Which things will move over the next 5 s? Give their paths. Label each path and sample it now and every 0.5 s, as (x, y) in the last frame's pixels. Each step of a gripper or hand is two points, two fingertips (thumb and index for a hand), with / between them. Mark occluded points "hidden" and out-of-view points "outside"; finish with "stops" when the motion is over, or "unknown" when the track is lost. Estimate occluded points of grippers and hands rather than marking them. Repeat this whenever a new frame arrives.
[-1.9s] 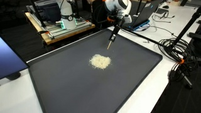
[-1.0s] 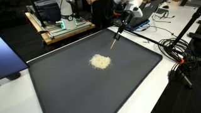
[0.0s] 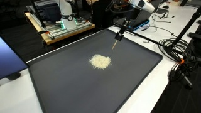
thin wooden stick: (115, 44) (113, 50) (111, 54) (106, 56) (104, 56) (101, 56) (98, 56) (96, 54) (96, 53) (96, 54) (96, 56)
human hand: outside outside outside (116, 3)/(116, 5) (115, 3)/(115, 5) (113, 3)/(114, 5) (113, 3)/(114, 5) (112, 2)/(113, 4) stops
gripper: (118, 39)/(118, 38) (117, 45)/(117, 44) (111, 50)/(112, 49) (105, 54)/(106, 53) (98, 56)/(99, 55) (96, 56)/(97, 54) (92, 56)/(93, 54) (90, 54)/(91, 52) (88, 53)/(88, 51) (88, 53)/(89, 52) (90, 58)/(90, 56)

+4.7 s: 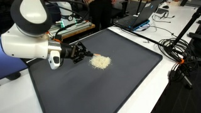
thin wooden stick: (96, 55) (96, 58) (96, 61) (97, 60) (97, 55) (98, 50) (99, 45) (100, 39) (102, 35) (104, 34) (104, 35)
human hand: (111, 2)/(112, 4) (111, 2)/(112, 4) (111, 2)/(112, 4) (111, 2)/(112, 5) (111, 3)/(112, 5) (112, 4)/(113, 6) (112, 4)/(113, 7) stops
gripper: (89, 55)/(90, 53) (90, 60)/(91, 58) (90, 62)/(90, 60) (89, 62)/(90, 60) (91, 56)/(92, 55) (92, 47)/(93, 45) (95, 39)/(97, 38) (97, 34)/(98, 33) (99, 29)/(100, 29) (103, 28)/(104, 27) (102, 28)/(104, 28)

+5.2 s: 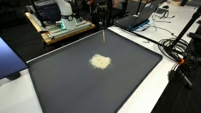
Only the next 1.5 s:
thin wooden stick: (104, 35) (103, 35) (99, 32) (95, 24)
gripper: (103, 28)/(104, 28) (103, 29)/(104, 28) (98, 26)/(99, 26) (94, 16)/(95, 16)

